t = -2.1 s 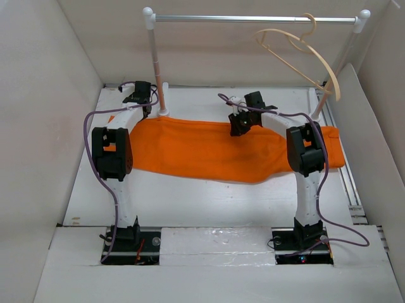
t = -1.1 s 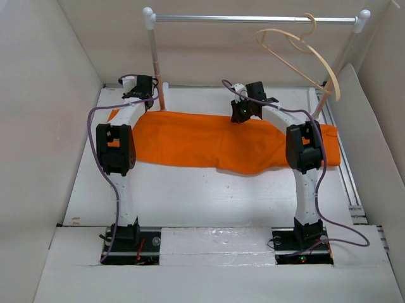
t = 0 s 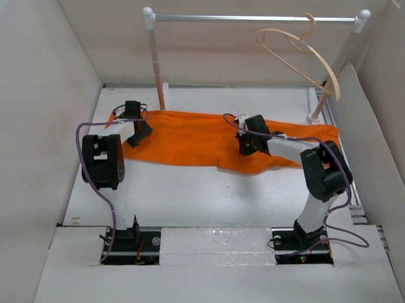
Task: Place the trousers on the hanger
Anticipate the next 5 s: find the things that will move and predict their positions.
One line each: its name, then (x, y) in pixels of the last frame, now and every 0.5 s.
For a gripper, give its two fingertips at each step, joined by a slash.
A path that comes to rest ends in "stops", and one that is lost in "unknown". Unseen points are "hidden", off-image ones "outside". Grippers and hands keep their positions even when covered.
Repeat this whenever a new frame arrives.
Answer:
orange trousers: (221, 140) (204, 170) (204, 173) (204, 173) (205, 172) (206, 170) (206, 170) (203, 170) (196, 173) (215, 176) (214, 181)
beige hanger: (301, 56) (301, 56) (301, 56) (301, 56) (301, 56) (307, 59) (308, 62) (299, 62) (289, 58) (291, 58) (286, 55)
robot's left gripper: (138, 144)/(148, 135) (111, 167)/(117, 154) (158, 137)/(171, 131) (168, 152)/(183, 149) (147, 160)/(155, 150) (156, 142)/(168, 134) (189, 154)/(190, 154) (182, 159)/(184, 159) (189, 174)/(191, 174) (245, 191)/(247, 192) (201, 151)/(202, 151)
robot's right gripper: (240, 153)/(240, 153) (221, 186)/(222, 185) (262, 150)/(274, 148) (315, 152)/(332, 157) (313, 154)/(313, 154) (323, 140)/(339, 145) (316, 176)/(328, 190) (312, 165)/(312, 165) (272, 129)/(272, 129) (303, 91)/(303, 91) (247, 118)/(247, 118)

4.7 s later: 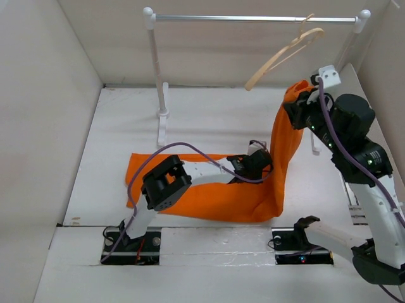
orange trousers: (225, 178) (206, 183) (193, 186) (193, 186) (193, 186) (192, 187) (191, 183) (191, 179) stops
beige hanger: (285, 54) (287, 56) (290, 58) (295, 61) (296, 61) (296, 62) (302, 62) (300, 62) (302, 62) (301, 63) (299, 66)
robot's left gripper: (257, 179)/(258, 179) (147, 119)/(149, 118) (101, 107)/(113, 97) (173, 163)/(185, 159) (159, 171)/(165, 164) (173, 141)/(175, 140) (188, 186)/(190, 185) (180, 163)/(182, 162) (183, 133)/(185, 133) (179, 145)/(188, 144) (180, 142)/(191, 140)
robot's right gripper: (287, 100)/(287, 100) (210, 127)/(210, 127) (140, 195)/(147, 180) (230, 170)/(230, 170) (243, 208)/(243, 208) (239, 173)/(247, 170) (250, 161)/(250, 161) (236, 147)/(248, 144) (277, 47)/(301, 40) (296, 74)/(314, 69) (307, 67)/(310, 67)

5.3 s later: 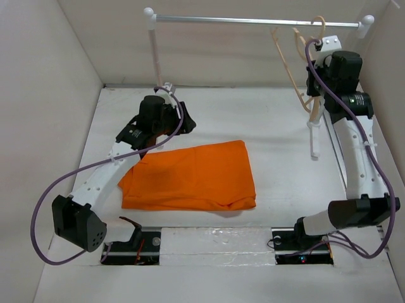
orange trousers: (191, 179) (191, 179) (191, 179) (191, 179) (191, 179) (191, 179) (191, 179) (190, 178) (192, 176) (211, 168) (218, 168)
beige hanger: (302, 69) (282, 98) (266, 128) (258, 142) (250, 156) (256, 156) (250, 177) (248, 177) (243, 173) (228, 164) (220, 169)
robot's left gripper: (183, 125)/(195, 124) (208, 118)/(219, 118) (254, 128)/(267, 129) (260, 131)/(268, 130) (257, 142)/(259, 141) (259, 146)/(260, 145) (247, 170)/(248, 169) (245, 168)/(246, 167) (242, 165)/(242, 164) (230, 158)/(231, 157) (220, 158)/(222, 158)
robot's right gripper: (308, 80)/(311, 80) (295, 108)/(297, 108) (273, 155)/(275, 154) (264, 157)/(266, 156) (250, 168)/(265, 163) (274, 162)/(274, 162) (259, 166)/(259, 166) (247, 172)/(253, 169) (249, 167)/(249, 167) (276, 153)/(276, 153) (280, 151)/(280, 151)

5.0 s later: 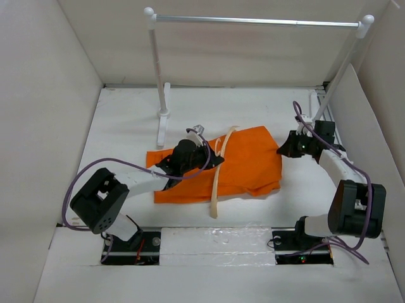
orange trousers: (218, 167) (220, 171) (219, 166) (217, 151) (208, 141) (208, 140) (212, 125) (230, 122) (279, 101) (295, 94) (295, 87)
beige hanger: (221, 169) (214, 170) (215, 162) (215, 139) (214, 125) (212, 123) (211, 112) (237, 103) (286, 72) (304, 63) (304, 63)
robot's left gripper: (221, 159)/(223, 158) (217, 157)/(219, 157) (219, 153)/(221, 152) (219, 126)/(221, 125) (220, 103)/(222, 102) (218, 105)/(220, 104) (213, 101)/(215, 100) (205, 81)/(218, 77) (196, 104)/(210, 103) (192, 122)/(205, 121) (190, 127)/(202, 126)
robot's right gripper: (279, 150)/(279, 150) (281, 168)/(281, 168) (278, 169)/(279, 169) (252, 139)/(264, 130) (212, 130)/(224, 120) (205, 136)/(212, 132) (204, 132)/(204, 132) (228, 113)/(229, 113) (280, 71)/(280, 71) (296, 64)/(297, 64) (300, 68)/(304, 70)

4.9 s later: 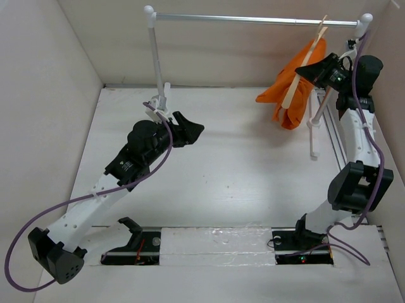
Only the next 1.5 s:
robot's left gripper: (190, 127)/(203, 126) (186, 125)/(202, 122) (188, 116)/(208, 113) (170, 140)/(188, 137)
robot's right gripper: (298, 68)/(298, 69) (313, 71)/(328, 74) (310, 96)/(332, 94) (283, 161)/(303, 157)

